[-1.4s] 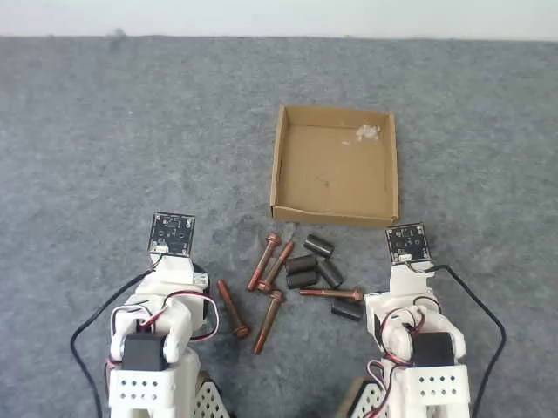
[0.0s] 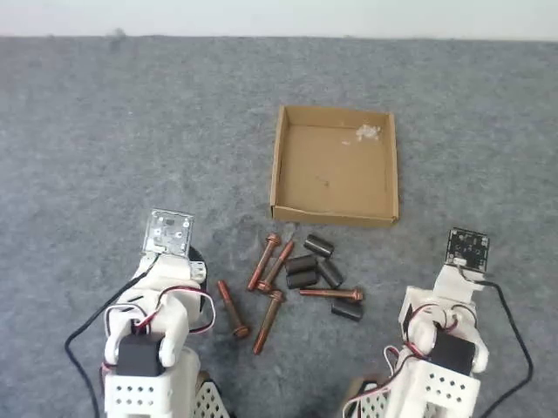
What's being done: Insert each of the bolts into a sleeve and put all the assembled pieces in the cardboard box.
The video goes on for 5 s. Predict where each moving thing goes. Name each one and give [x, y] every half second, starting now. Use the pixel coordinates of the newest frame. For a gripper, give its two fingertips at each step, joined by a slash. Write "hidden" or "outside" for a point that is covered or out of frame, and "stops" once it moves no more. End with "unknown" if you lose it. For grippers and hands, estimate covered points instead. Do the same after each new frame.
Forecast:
left gripper: [181, 246]/[187, 246] [166, 244]/[171, 243] [154, 242]/[159, 241] [155, 243]/[161, 242] [157, 246]/[162, 246] [157, 246]/[162, 246] [157, 246]/[162, 246] [157, 246]/[162, 246] [161, 246]/[166, 245] [162, 246]/[167, 245] [194, 241]/[206, 243]
right gripper: [422, 290]/[427, 291] [407, 270]/[412, 270] [388, 253]/[394, 252] [355, 259]/[364, 256] [331, 270]/[348, 262] [325, 274]/[347, 263] [322, 276]/[343, 264] [323, 277]/[340, 267] [319, 273]/[333, 264] [338, 268]/[353, 261] [349, 261]/[364, 255]

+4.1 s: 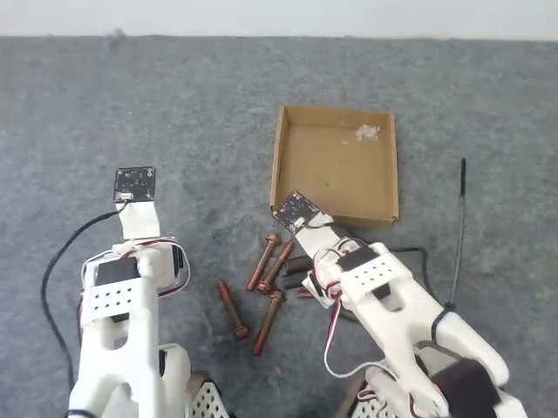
black sleeve: hidden hidden hidden [364, 250] [364, 250] [364, 250] [355, 238] [345, 222] [337, 207] [333, 190] [328, 174]
copper bolt: [264, 260] [264, 260] [264, 260] [264, 260] [261, 260] [258, 260] [244, 253] [226, 245] [215, 239] [212, 236] [209, 233]
left gripper: [162, 246]/[167, 245] [162, 246]/[167, 245] [202, 240]/[215, 242] [242, 235]/[263, 239] [249, 238]/[265, 242] [255, 241]/[266, 244] [242, 235]/[252, 237] [223, 227]/[233, 228] [211, 221]/[221, 222] [208, 218]/[218, 219] [205, 215]/[216, 215]
right gripper: [317, 273]/[331, 263] [344, 267]/[358, 260] [350, 260]/[365, 254] [357, 253]/[372, 247] [357, 253]/[372, 247] [357, 253]/[372, 247] [348, 241]/[364, 236] [336, 226]/[354, 221] [328, 210]/[346, 205] [323, 192]/[342, 188] [318, 174]/[337, 170]

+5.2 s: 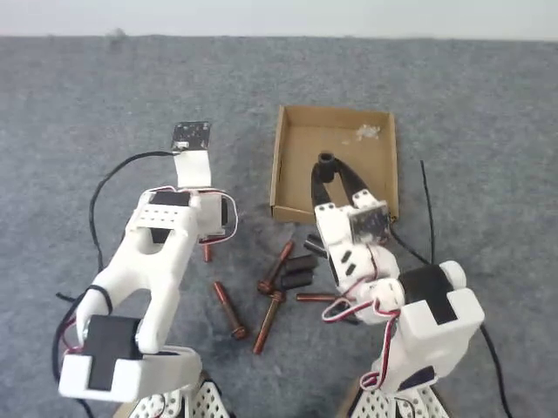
black sleeve: [326, 167] [316, 203] [302, 210] [291, 222] [291, 226] [291, 226] [291, 226] [291, 226] [291, 226] hidden hidden
copper bolt: [208, 232] [208, 233] [209, 230] [210, 231] [214, 208] [215, 170] [247, 173] [268, 178] [275, 185] [281, 191] [285, 194]
left gripper: [204, 214]/[214, 214] [204, 216]/[214, 216] [204, 213]/[214, 213] [205, 214]/[215, 214] [208, 191]/[219, 191] [210, 157]/[221, 156] [240, 162]/[252, 163] [260, 165]/[273, 169] [267, 174]/[280, 177] [272, 180]/[286, 184] [276, 183]/[290, 187]
right gripper: [316, 167]/[336, 163] [308, 205]/[327, 199] [293, 212]/[311, 206] [282, 225]/[301, 218] stops

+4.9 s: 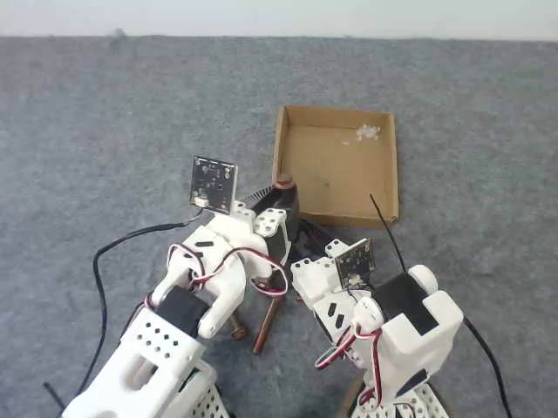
black sleeve: hidden hidden [291, 226] hidden hidden hidden hidden [298, 223] [302, 221] [307, 219] [312, 216]
copper bolt: [285, 196] [283, 189] [282, 181] [283, 189] [284, 197] [287, 206] [292, 214] [296, 223] [301, 223] [307, 221] [312, 219]
left gripper: [276, 185]/[290, 189] [275, 177]/[289, 181] [274, 170]/[288, 173] [274, 178]/[288, 181] [275, 186]/[289, 189] [277, 192]/[293, 197] [281, 197]/[300, 206] [284, 203]/[306, 214] [261, 198]/[280, 207] [233, 191]/[246, 197] [205, 184]/[211, 186]
right gripper: [282, 228]/[301, 221] [282, 228]/[301, 221] [282, 228]/[301, 221] [282, 228]/[301, 221] [282, 228]/[301, 221] [284, 227]/[302, 220] [286, 226]/[305, 219] [289, 225]/[307, 218] [293, 222]/[312, 216] [298, 219]/[317, 214] [303, 217]/[322, 211]

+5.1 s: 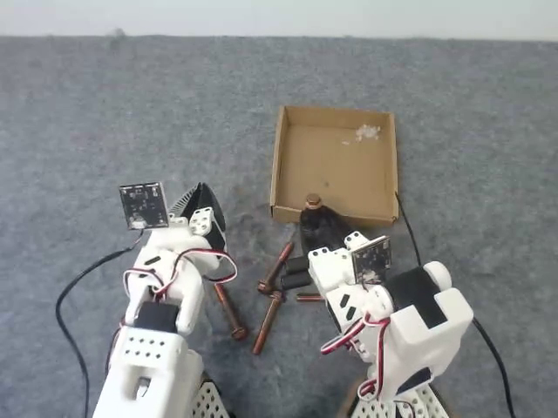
black sleeve: [313, 216] [316, 213] [323, 208] [336, 203] [346, 192] [378, 166] hidden hidden [374, 178] stops
copper bolt: [313, 219] [316, 216] [323, 211] [336, 207] [346, 197] [379, 175] hidden hidden [375, 185] stops
left gripper: [199, 183]/[204, 184] [196, 182]/[202, 182] [196, 189]/[202, 188] [199, 195]/[204, 195] stops
right gripper: [304, 216]/[323, 211] [307, 213]/[326, 208] [314, 208]/[333, 203] [326, 204]/[345, 200] [337, 193]/[356, 190] [370, 168]/[388, 165] [367, 169]/[384, 167] [366, 174]/[384, 173] [367, 177]/[389, 175] [375, 184]/[398, 181] [347, 271]/[367, 259]

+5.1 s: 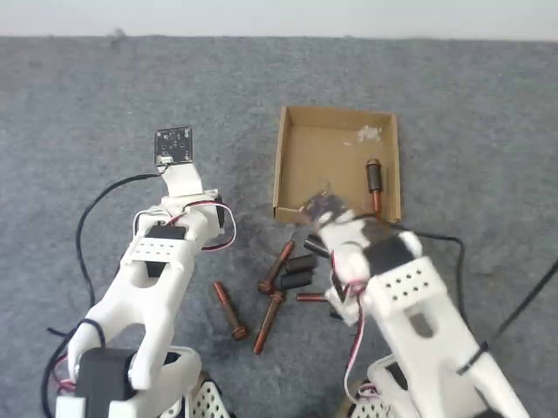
copper bolt: [330, 298] [330, 298] [330, 296] [330, 294] [335, 285] stops
left gripper: [199, 195]/[204, 195] [199, 195]/[204, 195] [199, 195]/[204, 195] [199, 195]/[204, 195] [199, 195]/[204, 195] [231, 211]/[238, 213] [271, 230]/[280, 235] [309, 250]/[319, 260] [331, 271]/[342, 287] [339, 273]/[348, 286] [344, 273]/[350, 283]
right gripper: [340, 293]/[359, 279] [341, 320]/[351, 298] [343, 324]/[350, 302] [343, 320]/[350, 305] [371, 286]/[385, 276] [393, 275]/[408, 270] [413, 270]/[430, 270] [432, 266]/[448, 269] [443, 264]/[459, 269] [452, 266]/[467, 273] [452, 266]/[467, 273]

